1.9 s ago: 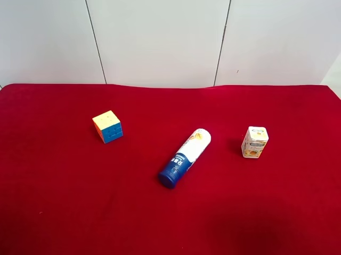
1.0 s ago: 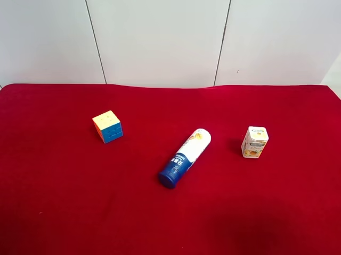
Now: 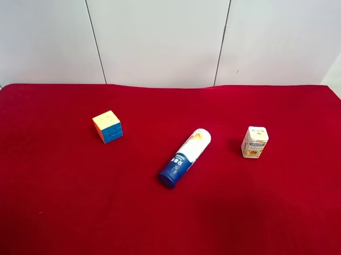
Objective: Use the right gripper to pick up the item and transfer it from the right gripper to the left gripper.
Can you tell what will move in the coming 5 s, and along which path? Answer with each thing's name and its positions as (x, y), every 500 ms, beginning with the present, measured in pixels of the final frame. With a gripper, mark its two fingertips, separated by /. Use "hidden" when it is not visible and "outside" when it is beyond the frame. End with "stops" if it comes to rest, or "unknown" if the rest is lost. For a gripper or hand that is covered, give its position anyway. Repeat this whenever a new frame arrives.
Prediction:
small white drink carton: (255, 142) (255, 142) (255, 142) (255, 142) (255, 142) (255, 142) (257, 132) (259, 115) (259, 100) (227, 97) (191, 102)
right gripper: outside outside (266, 116)/(318, 116) (248, 128)/(293, 128) (238, 137)/(280, 137) (241, 140)/(272, 140) (247, 130)/(272, 129) (252, 114)/(277, 111) (253, 98)/(275, 94) (225, 97)/(239, 90) (194, 104)/(202, 96)

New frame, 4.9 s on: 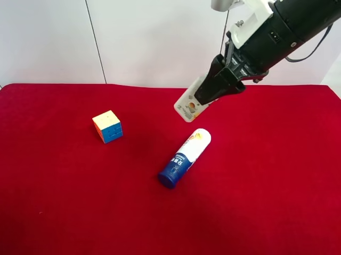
small white drink carton: (196, 99) (174, 110) (147, 135) (134, 144) (124, 140) (114, 136) (109, 133) (112, 133) stops
right gripper: (199, 101)/(208, 93) (179, 115)/(185, 104) (155, 143)/(159, 125) (143, 153)/(147, 131) (133, 149)/(139, 125) (124, 144)/(130, 119) (116, 147)/(126, 114) (112, 159)/(127, 111) (153, 159)/(168, 101) (260, 143)/(269, 82) outside
left gripper: outside (14, 238)/(3, 176) (65, 220)/(57, 168) (88, 199)/(81, 149) (96, 195)/(87, 142) (103, 193)/(93, 136) (107, 188)/(96, 133) (107, 180)/(95, 137) (107, 176)/(95, 139) stops

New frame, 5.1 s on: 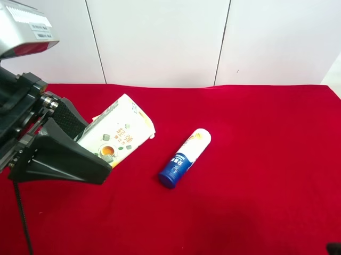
small white drink carton: (113, 133) (113, 133) (107, 126) (101, 118) (81, 122) (51, 131) (54, 140) (74, 148) (77, 151) (80, 161) (80, 163)
left gripper: (107, 176)/(95, 139) (107, 175)/(95, 139) (104, 163)/(91, 133) (101, 151)/(88, 127) (81, 151)/(69, 129) (51, 156)/(42, 136) (56, 160)/(48, 142) (81, 162)/(72, 147) (83, 163)/(75, 147) (86, 170)/(83, 150) (57, 149)/(50, 120)

